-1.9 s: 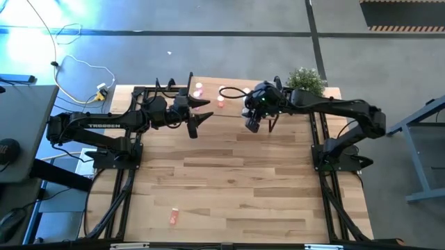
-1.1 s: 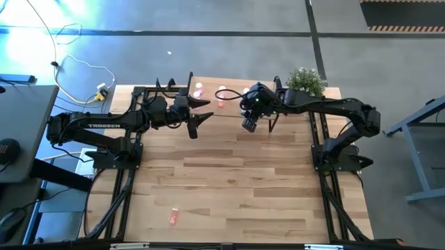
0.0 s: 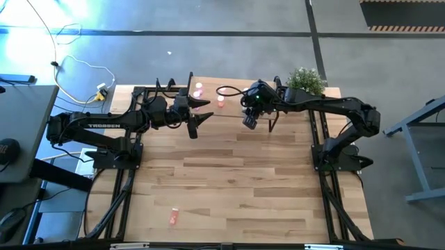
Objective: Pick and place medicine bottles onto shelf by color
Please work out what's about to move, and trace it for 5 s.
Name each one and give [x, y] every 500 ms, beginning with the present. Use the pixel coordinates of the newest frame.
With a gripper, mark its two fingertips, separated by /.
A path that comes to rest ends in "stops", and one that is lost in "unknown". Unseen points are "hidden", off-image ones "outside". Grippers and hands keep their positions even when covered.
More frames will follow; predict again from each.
robot's right gripper: [243, 112]/[245, 108] [243, 112]/[245, 108] [243, 113]/[246, 107] [243, 112]/[247, 105] [243, 112]/[247, 105] [243, 111]/[247, 104] [242, 108]/[247, 101] [245, 112]/[248, 105] [244, 123]/[246, 115] [243, 122]/[246, 114] [243, 118]/[246, 110]

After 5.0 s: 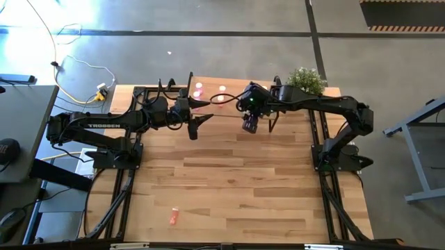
robot's left gripper: [211, 104]/[214, 114] [210, 107]/[213, 117] [206, 113]/[208, 122] [193, 151]/[195, 157] [177, 180]/[182, 185] [170, 193]/[177, 197] [170, 202]/[178, 206] [170, 208]/[178, 212] [170, 212]/[178, 216] [169, 209]/[177, 213] [171, 209]/[175, 211]

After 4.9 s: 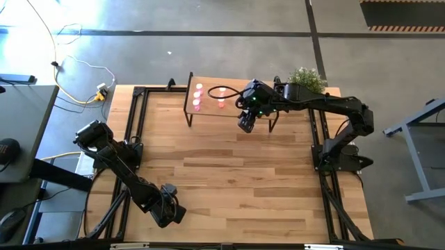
red bottle with white cap: hidden hidden [197, 181] [207, 165] [215, 142] [212, 126] [216, 120] [220, 114] [220, 111] stops
robot's left gripper: [171, 209]/[175, 212] [174, 208]/[177, 211] [193, 184]/[197, 186] [209, 162]/[212, 165] [218, 138]/[221, 142] [213, 119]/[217, 122] [219, 115]/[223, 118] [221, 107]/[225, 110] stops
robot's right gripper: [238, 117]/[243, 110] [238, 117]/[243, 110] [238, 117]/[242, 110] [236, 121]/[240, 114] [238, 115]/[241, 107] [243, 109]/[247, 101] [246, 97]/[250, 89] [247, 91]/[253, 83] stops

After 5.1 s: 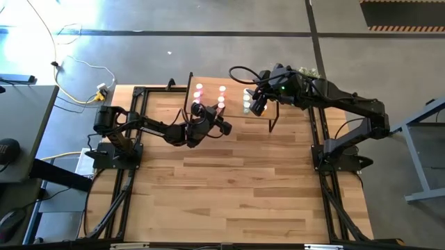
robot's left gripper: [221, 104]/[225, 107] [220, 104]/[225, 107] [221, 103]/[225, 106] [219, 102]/[223, 105] [220, 102]/[224, 105] [220, 103]/[226, 107] [217, 101]/[224, 105] [217, 103]/[224, 107] [217, 105]/[224, 109] [217, 109]/[223, 115] [208, 106]/[212, 112]

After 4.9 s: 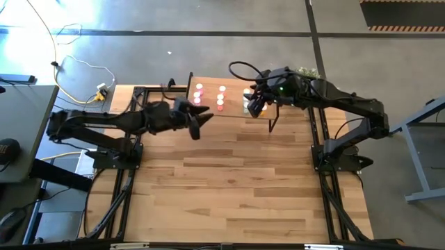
robot's left gripper: [211, 109]/[214, 115] [202, 105]/[205, 111] [196, 103]/[196, 110] [193, 103]/[194, 111] [193, 109]/[192, 116] [181, 116]/[182, 123] [172, 121]/[173, 128] stops
robot's right gripper: [245, 94]/[251, 87] [232, 90]/[237, 84] [227, 71]/[233, 66] [218, 83]/[223, 78] [217, 96]/[222, 91] [234, 78]/[240, 72] [264, 61]/[270, 54] [281, 52]/[287, 46] [309, 64]/[315, 57] [285, 100]/[289, 93] [285, 117]/[287, 110]

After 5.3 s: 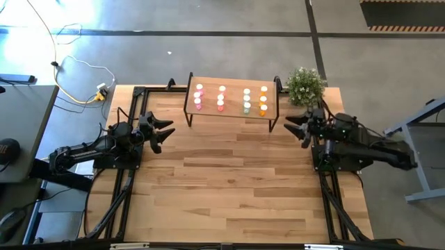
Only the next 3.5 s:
robot's right gripper: [283, 124]/[285, 118] [279, 141]/[279, 134] [281, 145]/[281, 139] stops

